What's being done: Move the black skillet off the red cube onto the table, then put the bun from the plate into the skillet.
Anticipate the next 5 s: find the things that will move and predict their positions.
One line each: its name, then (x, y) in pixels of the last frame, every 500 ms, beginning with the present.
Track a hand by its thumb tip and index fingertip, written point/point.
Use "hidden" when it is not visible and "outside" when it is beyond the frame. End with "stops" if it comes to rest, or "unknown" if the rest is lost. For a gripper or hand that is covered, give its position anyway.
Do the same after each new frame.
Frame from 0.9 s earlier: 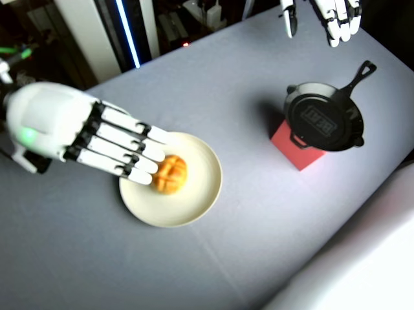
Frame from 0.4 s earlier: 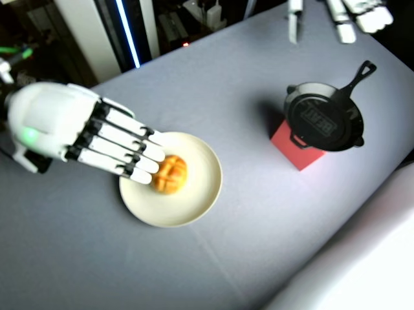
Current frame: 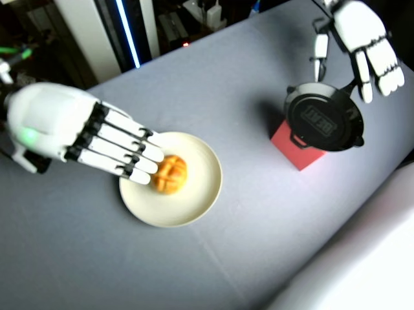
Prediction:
black skillet: (326, 114) (326, 114) (325, 109) (313, 98) (280, 94) (247, 91) (234, 91) (234, 95) stops
golden bun: (169, 174) (169, 174) (169, 174) (169, 174) (169, 174) (169, 174) (169, 174) (169, 174) (169, 173) (199, 127) (220, 102)
left white robot hand: (133, 121)/(162, 140) (133, 121)/(162, 141) (133, 121)/(163, 140) (133, 120)/(160, 142) (134, 120)/(159, 142) (134, 120)/(159, 143) (142, 129)/(166, 145) (156, 144)/(178, 148) (161, 156)/(183, 170) (194, 113)/(218, 124) (218, 88)/(245, 91)
right white robot hand: (318, 81)/(367, 101) (334, 88)/(364, 117) (337, 84)/(353, 96) (329, 70)/(343, 79) (304, 64)/(314, 75) (278, 57)/(286, 70) (265, 49)/(288, 63) (259, 40)/(310, 53) (262, 33)/(323, 39) (266, 33)/(326, 37) (268, 33)/(327, 38)

